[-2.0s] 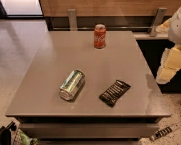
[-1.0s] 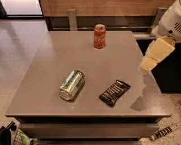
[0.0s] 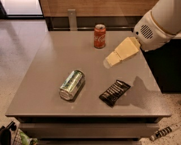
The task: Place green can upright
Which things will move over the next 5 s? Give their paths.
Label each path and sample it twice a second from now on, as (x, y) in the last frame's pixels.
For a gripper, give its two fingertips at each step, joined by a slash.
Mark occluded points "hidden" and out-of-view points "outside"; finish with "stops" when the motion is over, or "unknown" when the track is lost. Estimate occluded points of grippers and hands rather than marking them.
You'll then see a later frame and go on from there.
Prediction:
robot gripper: (106, 65)/(142, 43) (103, 64)/(142, 46) (99, 61)/(141, 52) (90, 55)/(138, 59) (83, 54)/(133, 64) (77, 57)/(128, 68) (69, 59)/(120, 68) (62, 65)/(111, 73) (58, 70)/(108, 78) (57, 73)/(106, 83) (57, 74)/(101, 86)

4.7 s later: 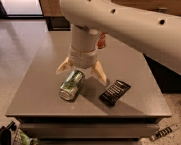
green can: (72, 85) (72, 85) (72, 85) (72, 85) (74, 83) (75, 79) (76, 75) (78, 62) (80, 50) (80, 47) (80, 44)
robot gripper: (57, 74)/(105, 85) (57, 74)/(99, 87) (64, 78)/(88, 86) (65, 78)/(86, 85) (66, 76)/(86, 82) (67, 72)/(86, 78) (68, 69)/(87, 74) (70, 56)/(87, 59) (74, 43)/(88, 48) (74, 41)/(87, 45) (75, 38)/(87, 42)

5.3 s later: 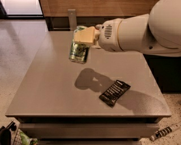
green can: (80, 44) (78, 38) (78, 33) (78, 36) (79, 44) (76, 55) (73, 65) (72, 67) (71, 70) stops
robot gripper: (74, 38)/(86, 42) (72, 32)/(84, 34) (71, 28)/(82, 28) (71, 34)/(81, 29) (72, 43)/(82, 35) (70, 57)/(79, 46) (68, 68)/(77, 55) (67, 71)/(77, 58) (66, 74)/(76, 61) (66, 74)/(75, 61) (65, 75)/(75, 61)

